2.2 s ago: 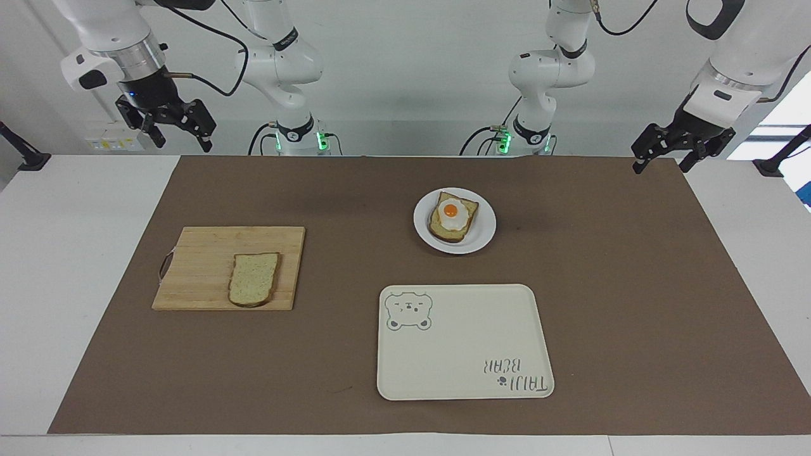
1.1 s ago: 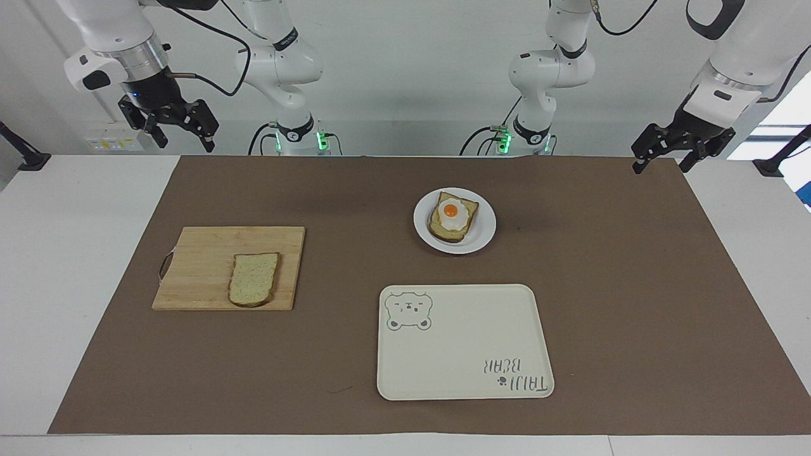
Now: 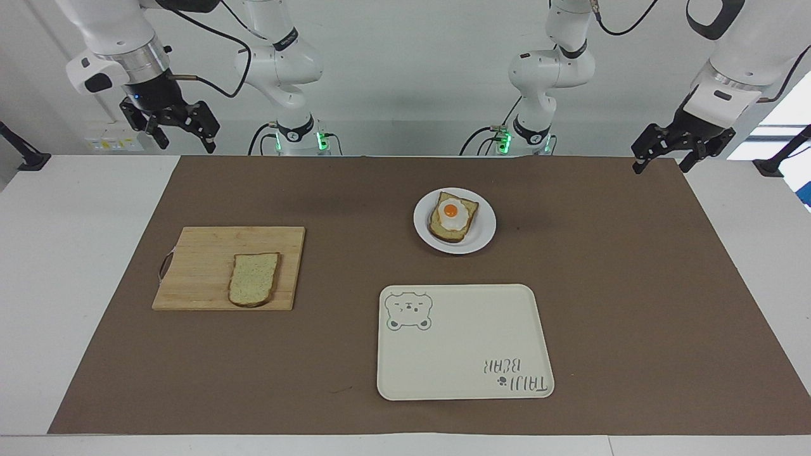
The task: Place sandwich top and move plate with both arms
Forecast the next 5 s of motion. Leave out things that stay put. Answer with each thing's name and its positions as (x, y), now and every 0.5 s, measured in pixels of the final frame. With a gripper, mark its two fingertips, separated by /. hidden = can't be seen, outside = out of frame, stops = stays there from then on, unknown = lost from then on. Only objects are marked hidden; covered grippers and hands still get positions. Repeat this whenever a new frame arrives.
robot's right gripper: (167, 145)/(210, 150) (167, 145)/(210, 150) (166, 146)/(210, 150) (166, 146)/(210, 150) (167, 147)/(210, 151) (167, 148)/(210, 152) (167, 148)/(210, 152) (167, 148)/(210, 152) (166, 149)/(209, 153) (166, 149)/(210, 153) (165, 166)/(209, 170)

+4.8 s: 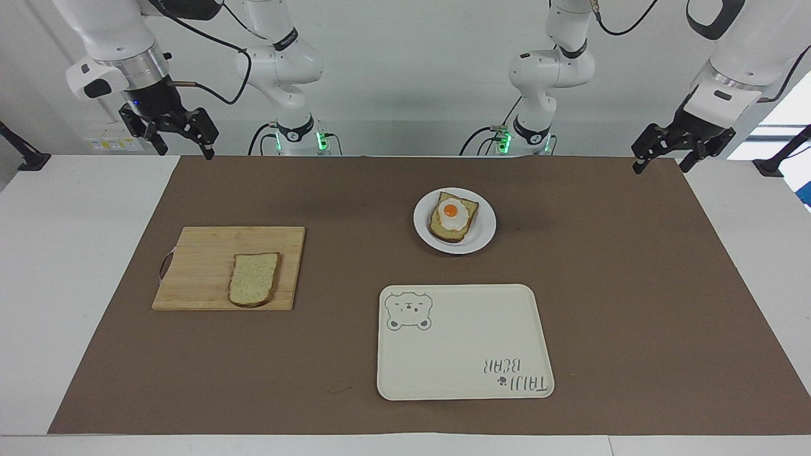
robot's left gripper: (639, 170)/(682, 168) (639, 170)/(683, 168) (631, 169)/(673, 169) (613, 163)/(652, 168) (616, 152)/(649, 166) (616, 147)/(647, 162) (611, 142)/(640, 160) stops
robot's right gripper: (165, 153)/(209, 157) (177, 212)/(220, 212) (186, 262)/(227, 261) (192, 279)/(231, 278) (206, 292)/(244, 286) (210, 291)/(245, 284) (214, 290)/(249, 282) (223, 290)/(249, 285) (233, 290)/(245, 288) stops

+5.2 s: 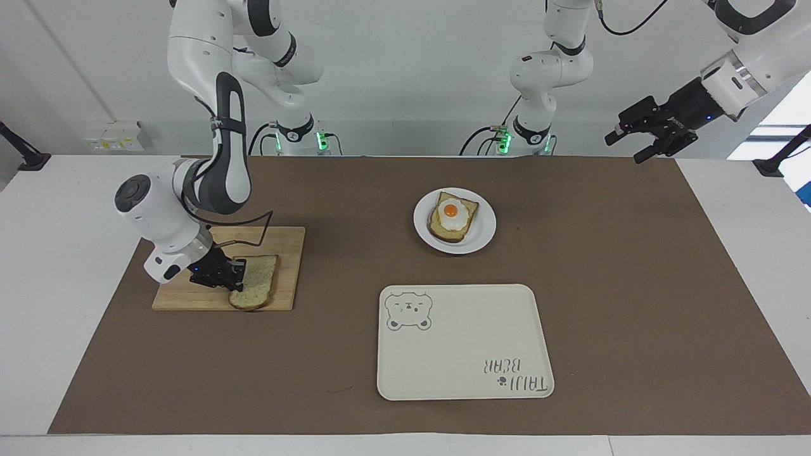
plain bread slice: (253, 281) (255, 280) (261, 263) (297, 239) (351, 229) (405, 215) (445, 204) (458, 204) (461, 208) (462, 213) (460, 216)
robot's left gripper: (609, 142)/(636, 159) (610, 142)/(637, 158) (614, 144)/(641, 158) (614, 144)/(641, 159) (613, 144)/(640, 158) (609, 156)/(634, 168) (606, 164)/(630, 174) (609, 166)/(632, 176) (605, 168)/(629, 180) (596, 187)/(619, 197) (575, 200)/(597, 211)
robot's right gripper: (235, 290)/(240, 289) (234, 287)/(239, 286) (237, 267)/(241, 266) (277, 247)/(281, 246) (334, 235)/(339, 234) (391, 220)/(396, 219) (434, 203)/(438, 202) (440, 210)/(444, 208) (446, 213)/(450, 211) (443, 222)/(447, 221) (437, 224)/(451, 221)

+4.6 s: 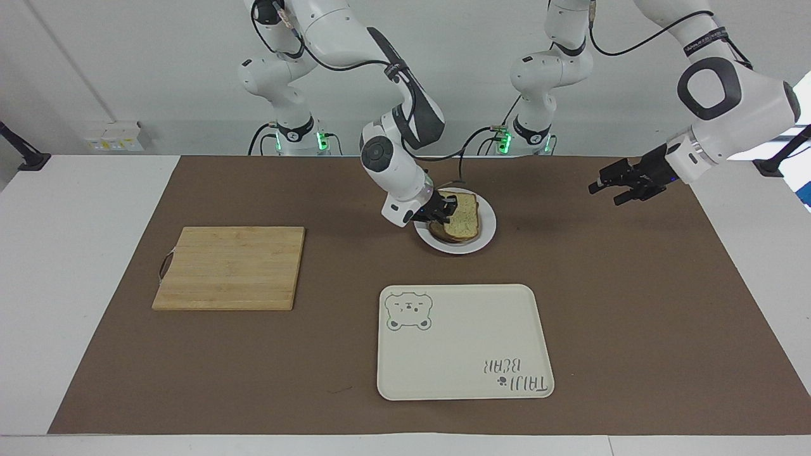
robot's left gripper: (592, 191)/(616, 201) (568, 203)/(590, 213) (531, 216)/(552, 228) (516, 215)/(533, 231) (506, 216)/(518, 232) (498, 212)/(506, 226) (488, 211)/(495, 223) (485, 216)/(487, 219) (486, 218)/(486, 219) (487, 215)/(487, 216) (493, 221)/(494, 222)
robot's right gripper: (443, 222)/(447, 221) (432, 226)/(452, 222) (376, 245)/(411, 238) (317, 231)/(355, 226) (264, 214)/(304, 214) (223, 200)/(262, 203) (200, 188)/(237, 194) (175, 183)/(214, 190) (162, 156)/(204, 161) (154, 124)/(198, 129) (161, 130)/(205, 134)

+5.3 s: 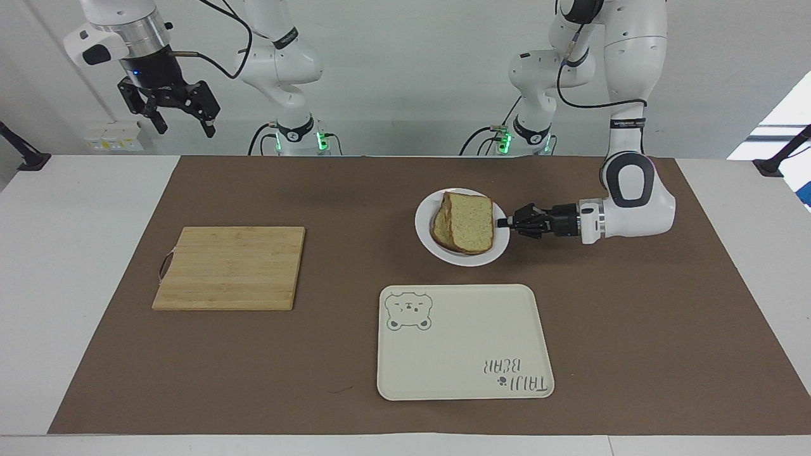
plain bread slice: (470, 223) (479, 247) (482, 271) (479, 291) (472, 307) (476, 321) stops
white round plate: (463, 227) (472, 251) (474, 275) (471, 296) (465, 310) (469, 325) stops
toast with fried egg: (460, 223) (469, 246) (471, 270) (469, 291) (462, 306) (466, 321) stops
robot's left gripper: (499, 225)/(499, 225) (511, 246)/(511, 247) (515, 270)/(516, 271) (512, 287)/(513, 288) (504, 306)/(505, 306) (508, 318)/(508, 319) (507, 317)/(510, 321) (517, 309)/(528, 322) (541, 294)/(562, 305) (563, 268)/(594, 276) (590, 230)/(627, 234)

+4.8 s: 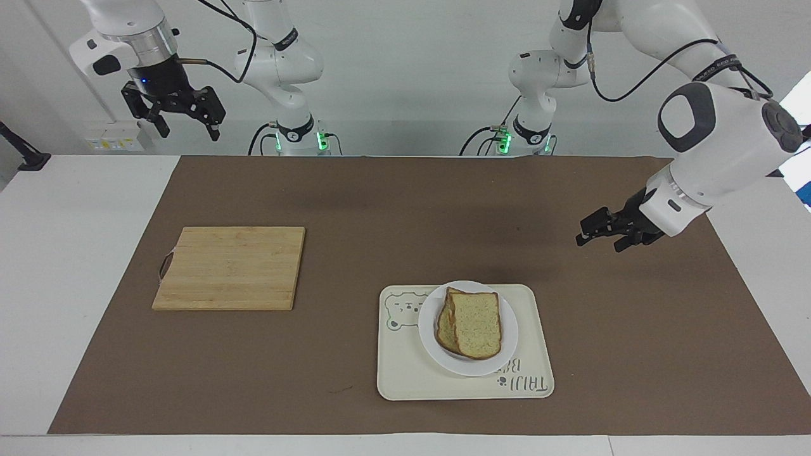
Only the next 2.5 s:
robot's left gripper: (581, 242)/(617, 247) (600, 214)/(639, 217) (607, 195)/(650, 197) (605, 182)/(648, 184) (603, 173)/(646, 175) (604, 170)/(647, 172)

